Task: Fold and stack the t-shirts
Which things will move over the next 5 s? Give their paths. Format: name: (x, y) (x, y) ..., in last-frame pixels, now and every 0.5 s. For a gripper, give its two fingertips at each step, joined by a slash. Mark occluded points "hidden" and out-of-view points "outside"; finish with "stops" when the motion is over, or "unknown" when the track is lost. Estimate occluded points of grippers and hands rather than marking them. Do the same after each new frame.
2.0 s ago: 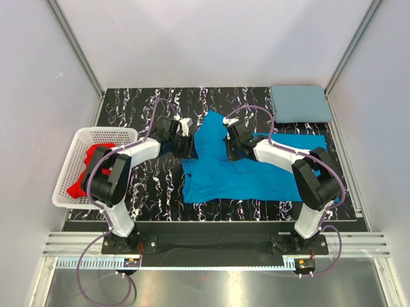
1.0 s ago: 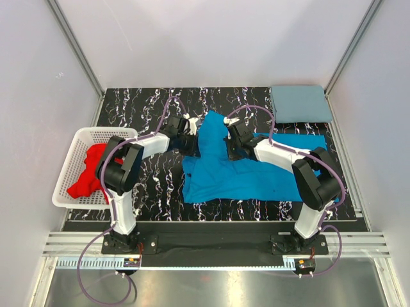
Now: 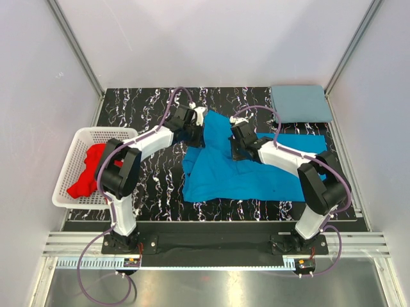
robot's left gripper: (204, 146)/(204, 146) (206, 140)/(206, 140) (203, 143)/(203, 143) (195, 142)/(202, 143) (182, 169)/(190, 170) (189, 187)/(192, 188) (180, 184)/(180, 184) (174, 178)/(184, 180) (181, 139)/(189, 137) (191, 125)/(198, 123) (209, 114)/(216, 112)
robot's right gripper: (235, 156)/(235, 156) (237, 153)/(237, 153) (238, 150)/(238, 150) (236, 147)/(239, 147) (252, 162)/(254, 163) (257, 172)/(259, 173) (262, 178)/(265, 181) (260, 177)/(266, 182) (234, 131)/(242, 133) (232, 125)/(240, 126) (234, 122)/(241, 123)

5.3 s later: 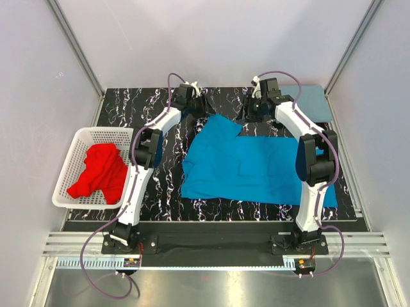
robot's left gripper: (209, 115)/(215, 113) (215, 118)/(215, 118) (215, 105)/(215, 105) (219, 106)/(219, 106) (222, 106)/(222, 106) (222, 105)/(222, 105) (221, 108)/(221, 108) (216, 104)/(216, 104) stops
robot's right gripper: (238, 120)/(246, 121) (304, 118)/(311, 123) (328, 135)/(334, 140) (326, 141)/(332, 145) (325, 139)/(330, 143) (325, 138)/(329, 142) (327, 139)/(327, 139) (332, 138)/(332, 138) (333, 130)/(334, 131) (323, 137)/(326, 140) (323, 140)/(328, 143)

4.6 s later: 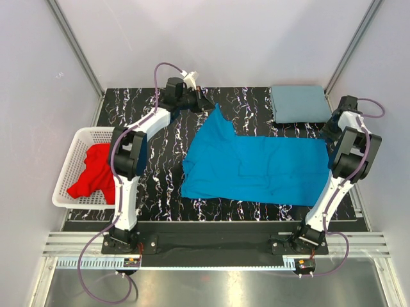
bright blue t-shirt: (250, 165) (250, 165) (250, 165) (252, 165) (255, 166) (258, 169) (258, 174) stops
robot's left gripper: (215, 107)/(215, 107) (215, 106)/(215, 106) (216, 108)/(216, 108) (211, 112)/(211, 112) (205, 115)/(205, 115) (199, 130)/(199, 130) (197, 148)/(197, 148) (195, 156)/(195, 156) (190, 163)/(190, 163) (189, 161)/(192, 161) (203, 171)/(205, 171)
robot's right gripper: (322, 138)/(326, 141) (323, 140)/(328, 143) (326, 141)/(326, 141) (330, 142)/(330, 142) (334, 137)/(334, 137) (338, 147)/(338, 147) (336, 155)/(336, 155) (334, 164)/(334, 164) (335, 166)/(335, 166) (333, 159)/(338, 164) (310, 143)/(315, 149)

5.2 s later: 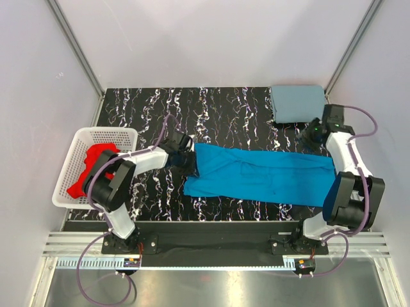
bright blue t-shirt: (258, 176) (247, 175) (236, 176) stops
robot's left gripper: (196, 176)/(198, 175) (181, 172)/(183, 171) (168, 161)/(178, 159) (194, 150)/(204, 151) (190, 152)/(201, 154) (184, 152)/(196, 153) (178, 155)/(189, 154) (180, 155)/(191, 155) (173, 165)/(184, 164) (171, 167)/(181, 167) (168, 166)/(178, 166)
robot's right gripper: (296, 140)/(301, 146) (270, 155)/(277, 159) (275, 148)/(282, 154) (312, 157)/(317, 166) (311, 164)/(314, 172) (304, 165)/(305, 173) (304, 164)/(304, 172) (305, 165)/(305, 169) stops

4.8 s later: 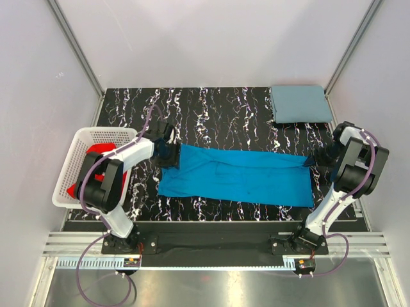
robot's left gripper: (168, 167)/(178, 168) (169, 168)/(176, 168) (172, 169)/(174, 169) (176, 167)/(177, 167) (173, 168)/(177, 168) (169, 170)/(173, 170) (169, 171)/(173, 171) (172, 160)/(172, 160) (164, 149)/(164, 149) (160, 148)/(160, 148) (161, 168)/(161, 168)
robot's right gripper: (305, 166)/(305, 166) (304, 167)/(304, 167) (304, 167)/(304, 167) (304, 167)/(304, 167) (303, 167)/(303, 167) (303, 167)/(303, 167) (303, 167)/(303, 167) (307, 167)/(307, 167) (312, 167)/(312, 167) (313, 168)/(313, 168) (316, 177)/(316, 177)

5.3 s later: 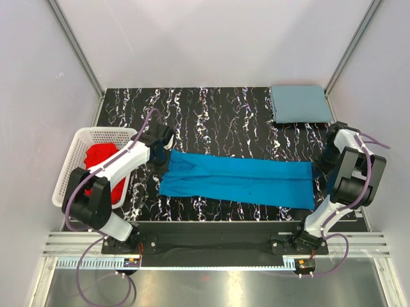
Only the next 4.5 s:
bright blue t-shirt: (237, 180) (237, 180) (237, 180) (237, 180) (239, 176) (241, 171) stops
robot's left gripper: (161, 175)/(162, 175) (164, 164)/(171, 165) (179, 166)/(187, 166) (180, 150)/(190, 149) (187, 162)/(196, 160) (198, 140)/(207, 138) (185, 141)/(195, 139) (169, 154)/(179, 151) (172, 149)/(181, 146) (173, 148)/(181, 145)
robot's right gripper: (314, 179)/(314, 179) (310, 169)/(312, 172) (307, 176)/(308, 178) (300, 152)/(304, 156) (269, 137)/(283, 145) (270, 133)/(284, 141) (255, 141)/(261, 144) (212, 135)/(220, 135) (202, 145)/(210, 144) (202, 148)/(208, 146)

